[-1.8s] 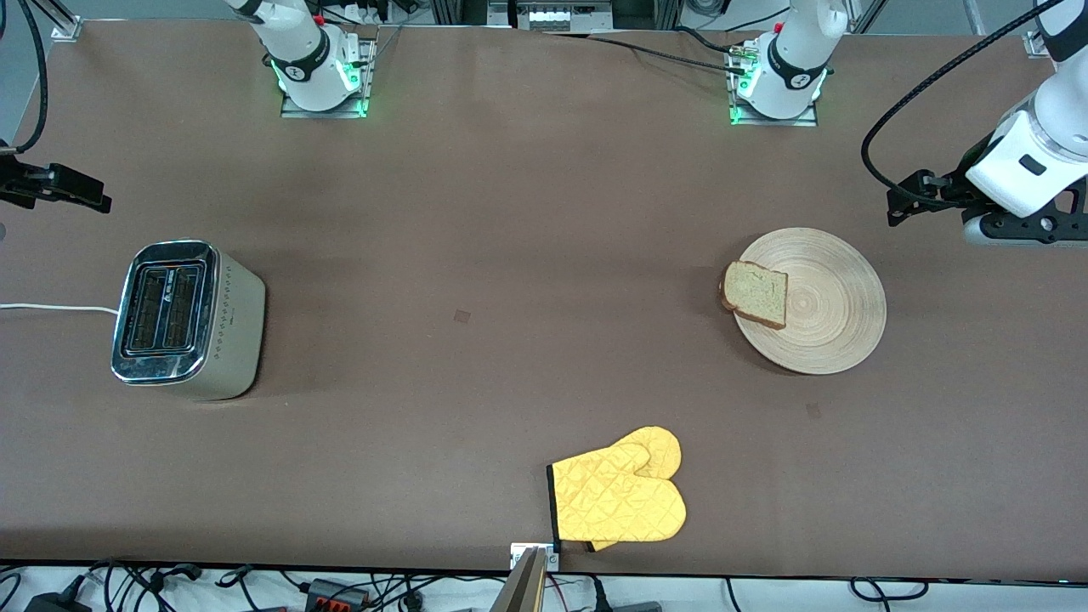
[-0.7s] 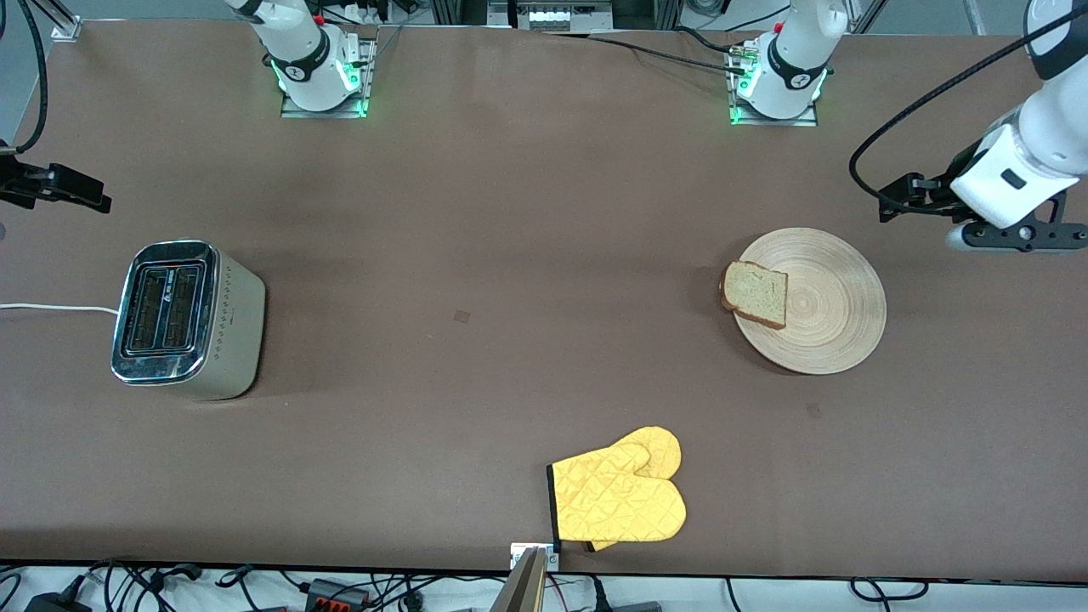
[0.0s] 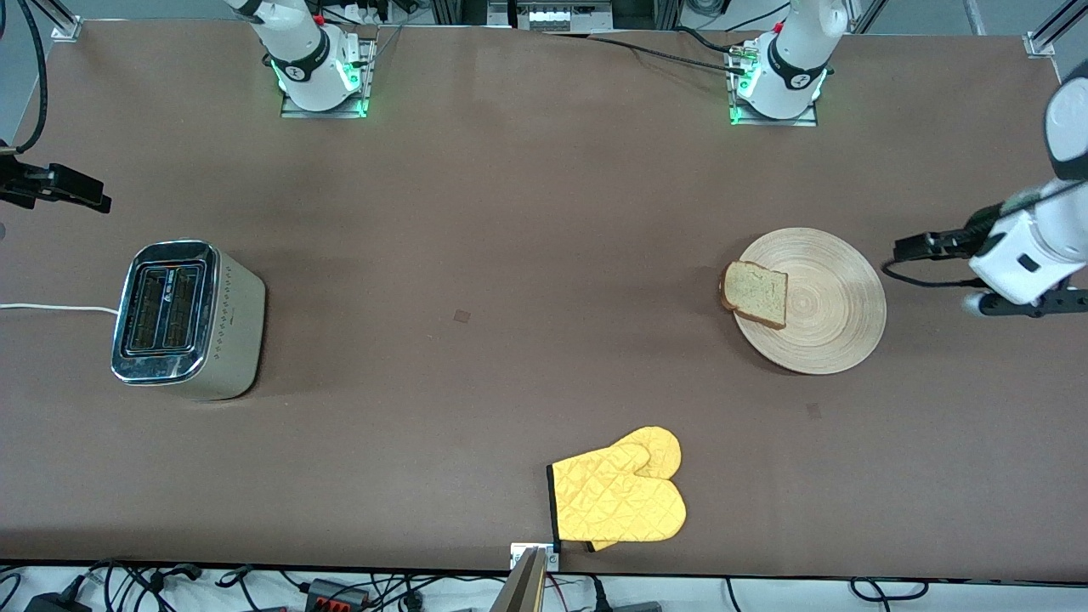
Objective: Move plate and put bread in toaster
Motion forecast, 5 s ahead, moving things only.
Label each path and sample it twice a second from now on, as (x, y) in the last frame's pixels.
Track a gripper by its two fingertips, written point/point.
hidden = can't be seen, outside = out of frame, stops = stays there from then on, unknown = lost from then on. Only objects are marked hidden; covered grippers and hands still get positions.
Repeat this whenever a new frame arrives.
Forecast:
round wooden plate: (809, 301) (809, 301) (809, 301) (809, 301) (809, 301) (808, 298) (807, 296) (788, 299) (694, 308) (593, 315) (550, 308)
slice of bread: (755, 292) (755, 292) (755, 292) (755, 292) (755, 292) (753, 292) (750, 291) (730, 288) (640, 293) (540, 307) (498, 303)
robot's left gripper: (897, 254)/(958, 251) (932, 268)/(977, 266) (934, 282)/(955, 284) (914, 294)/(921, 302) (883, 302)/(886, 311) (864, 300)/(865, 307) (861, 299)/(861, 300) (853, 306)/(853, 307) (762, 317)/(763, 318) (632, 313)/(633, 314) (555, 294)/(557, 295)

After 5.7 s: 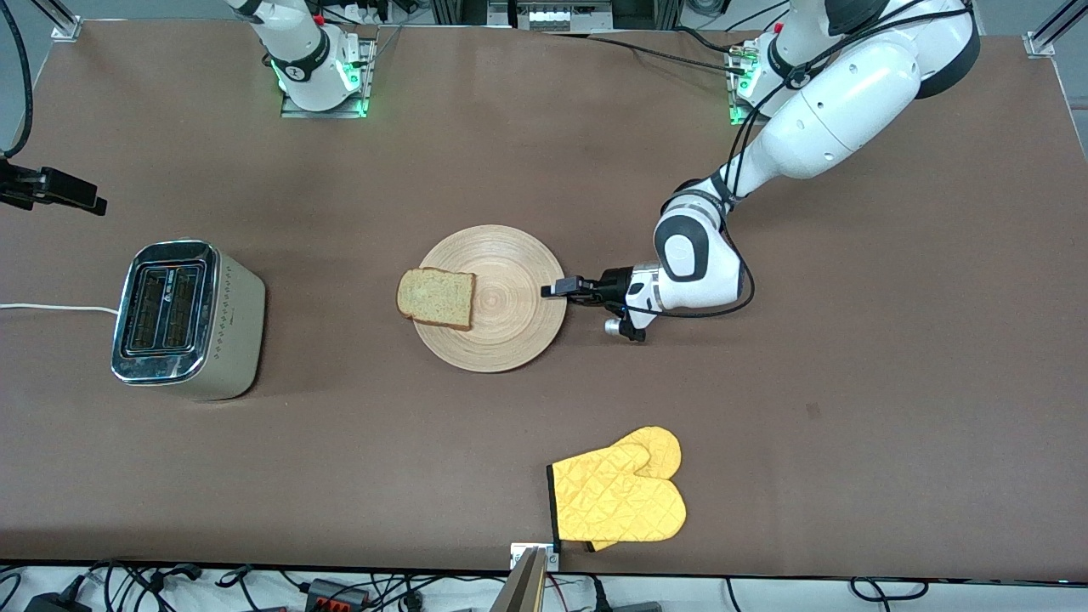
robot's left gripper: (542, 292)/(554, 297) (594, 303)/(609, 317) (684, 303)/(695, 327) (744, 302)/(766, 330) (797, 288)/(841, 320) (858, 249)/(922, 272) (908, 235)/(980, 241) (908, 231)/(980, 236) (902, 228)/(970, 233) stops
robot's right gripper: (35, 204)/(102, 209) (77, 211)/(133, 211) (163, 244)/(206, 242) (260, 261)/(298, 268) (313, 285)/(348, 283) (340, 293)/(371, 285) (363, 303)/(393, 293) (382, 306)/(407, 294) (390, 301)/(410, 291) (393, 297)/(407, 290) (397, 293)/(409, 289)

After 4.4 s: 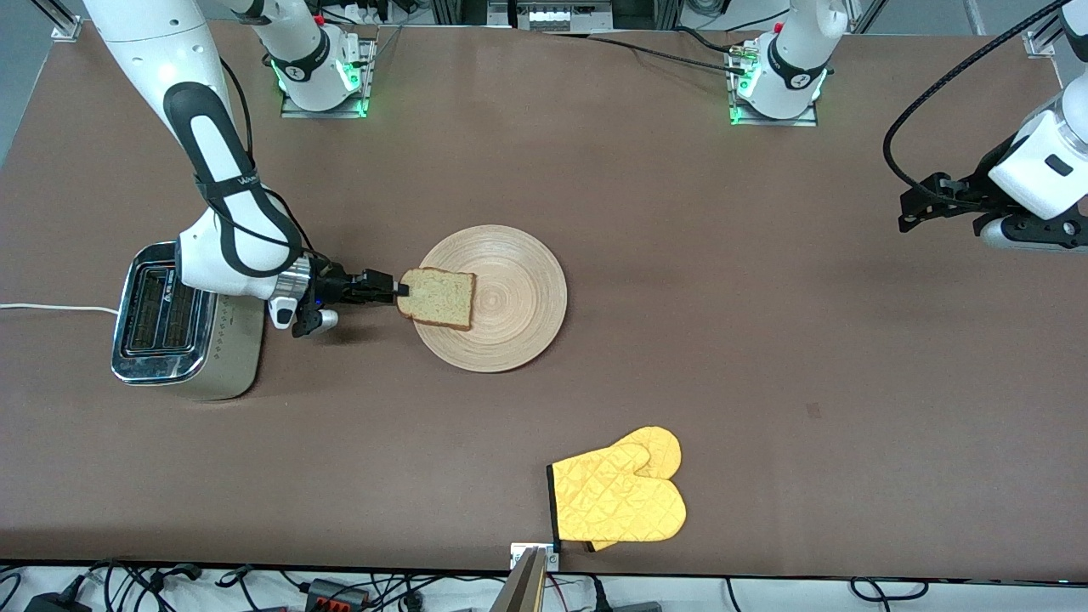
slice of bread: (437, 297) (437, 297) (437, 297) (437, 298) (430, 303) (411, 309) (352, 299) (254, 279) (178, 272) (148, 287) (155, 298)
robot's right gripper: (393, 297)/(408, 290) (396, 294)/(409, 289) (400, 292)/(408, 290) (401, 292)/(407, 290) (397, 293)/(399, 293) (383, 299)/(384, 299) (315, 292)/(317, 292) (203, 269)/(206, 268) (140, 261)/(145, 261) (99, 289)/(104, 288) (106, 301)/(111, 299)

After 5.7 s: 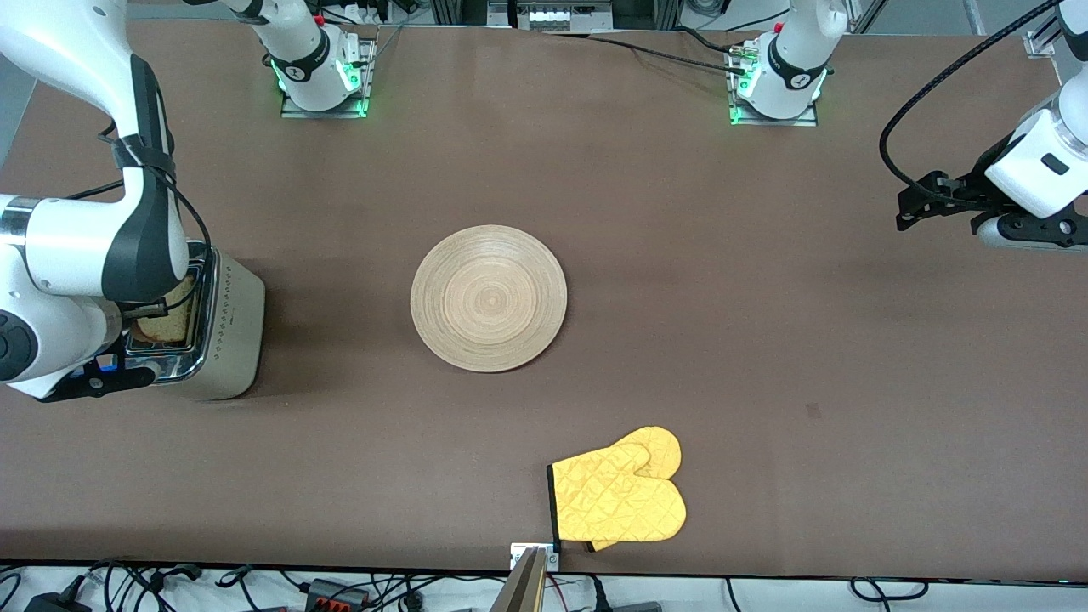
robot's right gripper: (132, 307)/(136, 307) (119, 309)/(145, 306) (63, 289)/(134, 285) (46, 283)/(113, 278) (41, 252)/(99, 245) (28, 254)/(86, 248) (16, 224)/(89, 226) (39, 186)/(107, 191) (43, 213)/(111, 219) stops

